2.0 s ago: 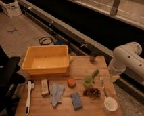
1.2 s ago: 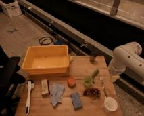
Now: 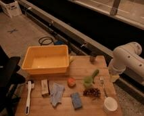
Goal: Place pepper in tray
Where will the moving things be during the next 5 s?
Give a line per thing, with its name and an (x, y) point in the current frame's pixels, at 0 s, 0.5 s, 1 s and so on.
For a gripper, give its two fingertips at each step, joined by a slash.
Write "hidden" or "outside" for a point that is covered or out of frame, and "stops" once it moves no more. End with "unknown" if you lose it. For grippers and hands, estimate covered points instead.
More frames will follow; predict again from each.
robot's right gripper: (112, 82)/(108, 69) (109, 82)/(104, 68) (102, 79)/(95, 67) (102, 79)/(95, 67) (97, 76)/(90, 65) (99, 76)/(92, 66) (101, 77)/(94, 67) (100, 77)/(94, 67) (100, 78)/(94, 68) (99, 79)/(93, 69) (97, 80)/(91, 71)

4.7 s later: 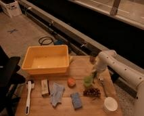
green chili pepper: (95, 75) (95, 75) (95, 75) (95, 75) (95, 75) (94, 73) (95, 74) (98, 80) (98, 76) (95, 62) (91, 52)
robot's right gripper: (98, 79)/(92, 70) (96, 79)/(92, 73) (94, 76)/(94, 75) (94, 76)/(94, 75) (94, 76)/(93, 75) (94, 70)/(94, 70) (97, 73)/(97, 72) (102, 82)/(102, 81) (102, 74)/(101, 74) (100, 61)/(100, 60) (95, 46)/(94, 45)

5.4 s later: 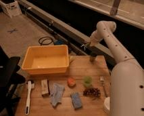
green chili pepper: (86, 46) (86, 47) (85, 47) (75, 48) (65, 50) (62, 52) (58, 53) (56, 53) (54, 54) (53, 57) (52, 61)
robot's right gripper: (91, 45)/(90, 44) (90, 46)/(90, 45) (89, 46)/(88, 45) (80, 46)/(79, 45) (68, 48)/(67, 47) (59, 50)/(59, 49) (59, 51)/(58, 51) (58, 51)/(58, 51) (56, 51)/(55, 51) (54, 56)/(53, 55) (56, 62)/(49, 56)

